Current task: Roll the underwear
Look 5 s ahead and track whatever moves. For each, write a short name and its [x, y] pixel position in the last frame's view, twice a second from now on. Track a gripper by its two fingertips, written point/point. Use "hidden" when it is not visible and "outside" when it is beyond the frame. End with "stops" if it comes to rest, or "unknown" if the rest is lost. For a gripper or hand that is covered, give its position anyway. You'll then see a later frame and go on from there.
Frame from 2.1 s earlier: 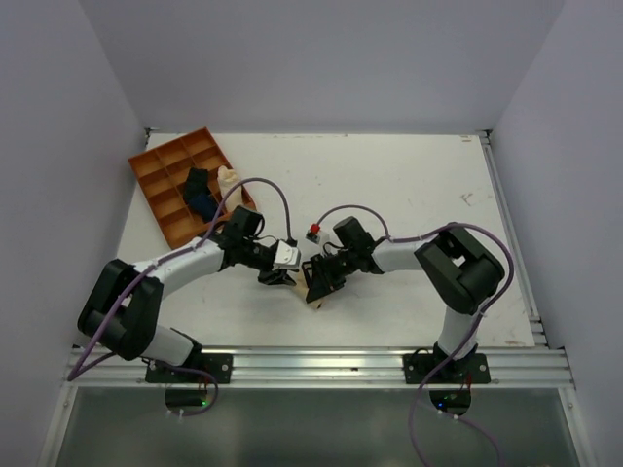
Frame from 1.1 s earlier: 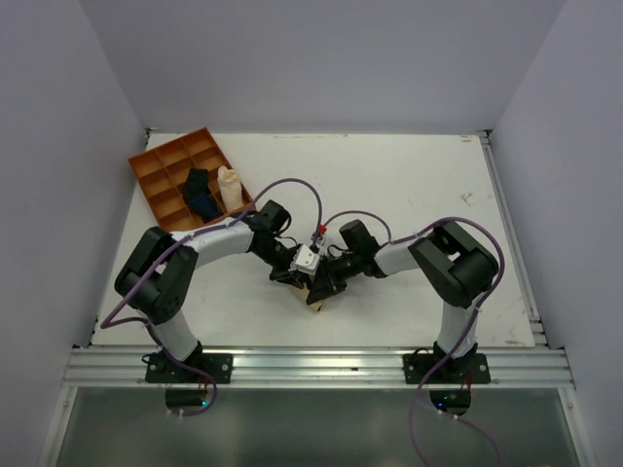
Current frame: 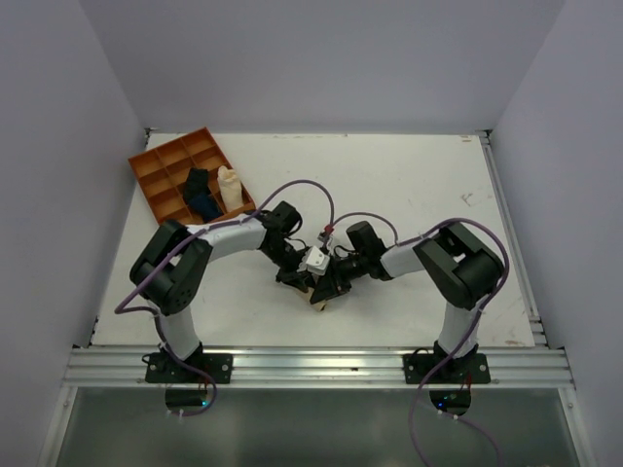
robot's left gripper: [309, 288]/[308, 291] [313, 288]/[312, 290] [314, 287]/[313, 290] [314, 287]/[314, 289] [314, 288]/[314, 291] [315, 289]/[314, 291] [305, 277]/[304, 282] [292, 263]/[292, 270] [267, 223]/[272, 230] [266, 190]/[271, 197] [289, 251]/[290, 263]
robot's right gripper: [311, 301]/[314, 301] [329, 296]/[338, 294] [334, 302]/[347, 296] [304, 306]/[316, 292] [315, 306]/[320, 291] [320, 301]/[323, 292] [313, 297]/[316, 290] [312, 295]/[315, 289] [311, 295]/[315, 289] [303, 297]/[307, 293] [303, 297]/[305, 294]

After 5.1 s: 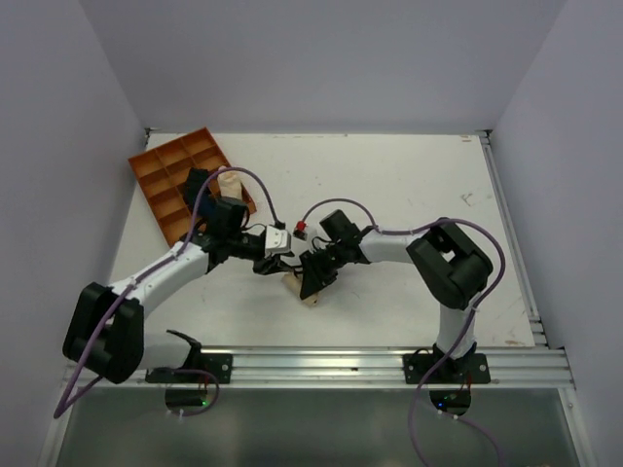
beige underwear: [304, 288] [306, 290] [309, 292] [314, 292] [316, 293] [316, 294] [316, 294] hidden [300, 290] [298, 289] [294, 288]
robot's left gripper: [294, 257]/[293, 269] [300, 278]/[297, 289] [303, 288]/[301, 291] [307, 289]/[306, 292] [309, 291]/[308, 293] [312, 293]/[311, 295] [312, 293]/[312, 295] [313, 292]/[312, 295] [301, 282]/[299, 289] [300, 279]/[298, 286] [294, 258]/[295, 265]
robot's right gripper: [302, 298]/[305, 296] [303, 300]/[305, 299] [304, 302]/[308, 301] [323, 305]/[334, 301] [353, 282]/[369, 279] [310, 305]/[324, 290] [313, 307]/[320, 293] [316, 304]/[320, 298] [303, 300]/[306, 295] [298, 299]/[301, 294] [292, 296]/[295, 292]

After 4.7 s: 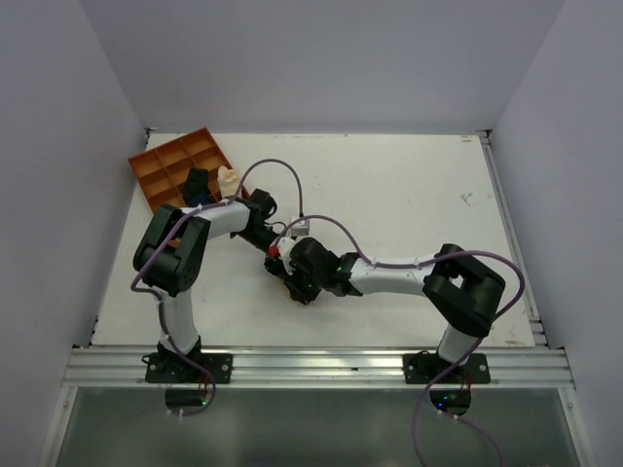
beige underwear: [296, 289] [292, 288] [294, 288] [297, 289] [300, 291] [302, 293] [304, 295] [306, 296] [311, 297] stops
robot's left gripper: [298, 273]/[297, 280] [288, 245]/[292, 252] [267, 217]/[275, 223] [281, 220]/[285, 237] [300, 278]/[295, 295] [300, 276]/[295, 291] [303, 282]/[298, 293] [305, 285]/[298, 297] [309, 290]/[307, 295] [314, 292]/[312, 296] [315, 294]/[313, 297]
robot's right gripper: [295, 297]/[298, 293] [292, 296]/[295, 292] [294, 296]/[298, 292] [300, 295]/[303, 293] [303, 296]/[305, 295] [304, 298]/[306, 297] [306, 299]/[308, 298] [308, 300]/[310, 300] [312, 299]/[316, 298] [327, 300]/[337, 297] [324, 301]/[337, 295]

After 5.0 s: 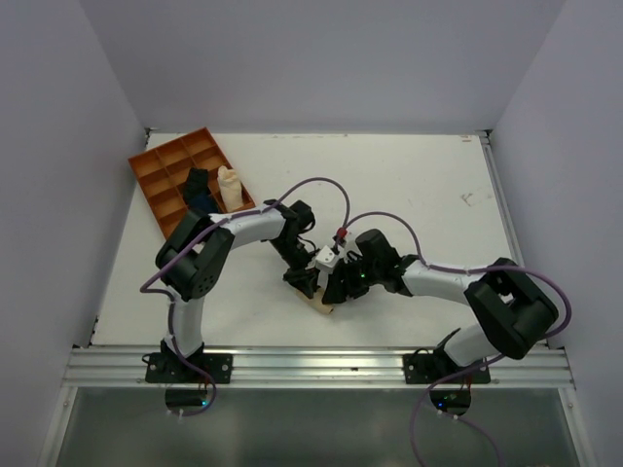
beige underwear: [315, 299] [313, 300] [314, 301] [319, 301] [322, 290] [312, 254] [303, 225] [307, 228] [304, 225] [295, 222] [259, 223]
orange compartment tray: [191, 188] [191, 188] [191, 188] [191, 188] [191, 188] [191, 188] [191, 188] [191, 188] [192, 189] [204, 197] [208, 197]
cream rolled cloth: [230, 188] [230, 188] [230, 188] [230, 188] [230, 188] hidden [230, 188] [230, 188] [231, 189] [248, 191] [252, 189]
black rolled cloth: [196, 184] [196, 184] [196, 184] [196, 184] [196, 184] hidden [196, 184] [196, 184] [197, 185] [212, 191] [215, 191]
navy rolled cloth: [204, 206] [204, 206] [204, 206] [204, 206] hidden hidden [204, 206] [204, 206] [205, 207] [226, 212] [230, 211]
robot's left gripper: [315, 294]/[313, 297] [313, 295]/[311, 298] [313, 292]/[310, 298] [301, 274]/[300, 282] [286, 197]/[291, 205] [248, 173]/[250, 173] [153, 200]/[165, 193] [154, 225]/[165, 218] [185, 231]/[185, 231] [218, 235]/[218, 235] [203, 188]/[205, 187]
robot's right gripper: [323, 301]/[336, 295] [318, 300]/[322, 298] [321, 301]/[322, 301] [329, 304]/[329, 304] [334, 298]/[334, 298] [321, 252]/[321, 252] [314, 227]/[315, 227] [319, 233]/[320, 233] [316, 231]/[316, 230] [307, 225]/[307, 225] [275, 226]/[275, 226]

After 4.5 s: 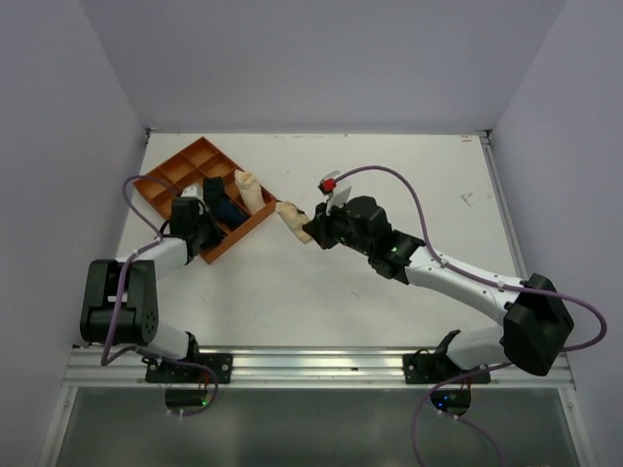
beige underwear: [294, 222] [256, 223] [218, 224] [209, 228] [207, 226] [208, 226] [213, 225] [216, 223] [212, 221] [204, 218] [202, 216]
robot's left gripper: [223, 234]/[223, 234] [190, 181]/[193, 180] [190, 194]/[193, 193] [193, 206]/[196, 205] [203, 224]/[204, 224] [210, 230]/[211, 230] [214, 233]/[214, 233] [218, 233]/[218, 233] [211, 227]/[212, 226] [201, 204]/[205, 203] [272, 211]/[277, 215]
robot's right gripper: [305, 226]/[306, 226] [267, 224]/[267, 223] [226, 226]/[227, 226] [218, 232]/[219, 232] [218, 231]/[218, 230] [218, 233]/[218, 233] [221, 239]/[229, 234] [235, 244]/[240, 242] [227, 244]/[231, 242] [215, 246]/[220, 244] [288, 244]/[314, 234]

